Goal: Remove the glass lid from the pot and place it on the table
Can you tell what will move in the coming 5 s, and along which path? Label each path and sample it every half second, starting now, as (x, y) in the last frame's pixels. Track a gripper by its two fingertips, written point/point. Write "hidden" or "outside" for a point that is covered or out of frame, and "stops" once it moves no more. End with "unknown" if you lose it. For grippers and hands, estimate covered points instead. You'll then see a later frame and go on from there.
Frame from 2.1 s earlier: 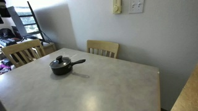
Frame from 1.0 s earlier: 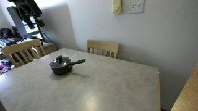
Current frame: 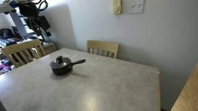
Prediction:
gripper: (50, 35)/(40, 36) (55, 44)/(45, 44) (59, 48)/(49, 48) (59, 49)/(50, 48) (62, 55)/(54, 54) (64, 57)/(56, 56) (64, 58)/(58, 57) (64, 58)/(59, 58) (64, 59)/(57, 57) (63, 61)/(56, 59) (60, 60)/(57, 60)

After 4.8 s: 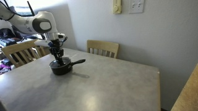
glass pot lid with black knob: (60, 62) (59, 62) (58, 58) (56, 54) (55, 52) (61, 59) (68, 69) (73, 77) (79, 86) (82, 87) (82, 88)
gripper: (61, 60)/(57, 60) (60, 60)/(57, 59) (58, 56)/(55, 55) (57, 51)/(53, 50) (56, 49)/(52, 48) (62, 55)/(57, 55) (70, 65)/(64, 64) (75, 77)/(69, 76) (81, 85)/(76, 84) (83, 85)/(78, 84) (84, 85)/(79, 84)

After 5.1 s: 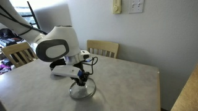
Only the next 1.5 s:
gripper: (84, 85)/(79, 84) (85, 84)/(80, 84) (87, 84)/(78, 82) (88, 78)/(76, 77)

